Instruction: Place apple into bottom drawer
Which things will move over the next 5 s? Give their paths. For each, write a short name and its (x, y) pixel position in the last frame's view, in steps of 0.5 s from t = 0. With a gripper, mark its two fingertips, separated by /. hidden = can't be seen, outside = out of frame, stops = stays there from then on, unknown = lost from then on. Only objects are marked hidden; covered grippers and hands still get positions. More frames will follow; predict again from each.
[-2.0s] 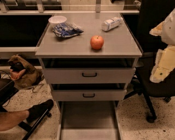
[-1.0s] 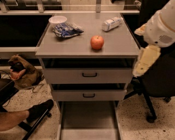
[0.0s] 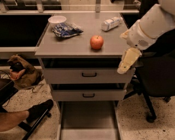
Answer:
robot gripper: (120, 72)/(121, 36) (108, 65)/(112, 35) (101, 61)/(107, 33) (99, 59)/(105, 31) (96, 57)/(101, 30) (94, 58)/(99, 32) (92, 58)/(97, 33) (92, 57)/(97, 33) (92, 57)/(97, 33) (93, 56)/(98, 34) (94, 54)/(97, 37)

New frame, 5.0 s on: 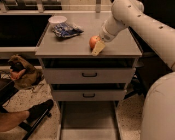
red apple: (96, 43) (95, 44) (98, 44) (101, 53) (104, 72) (103, 75) (97, 85) (93, 91) (92, 96) (90, 104) (89, 114)
robot gripper: (94, 54)/(97, 37) (94, 54)/(97, 39) (98, 54)/(100, 39) (100, 63)/(103, 47) (103, 81)/(106, 66) (101, 84)/(104, 69) (95, 94)/(99, 79) (91, 100)/(95, 85) (90, 105)/(93, 91) (88, 113)/(92, 99) (87, 123)/(91, 110)

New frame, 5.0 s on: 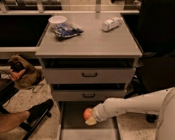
red apple: (89, 114) (89, 116) (90, 119) (92, 124) (93, 125) (94, 127) (94, 129) (94, 130) stops
robot gripper: (87, 123)/(91, 110) (87, 124)/(91, 111) (88, 127)/(92, 115) (89, 131)/(94, 120) (90, 132)/(94, 121) (90, 134)/(95, 124) (91, 135)/(96, 126) (90, 136)/(95, 127) stops

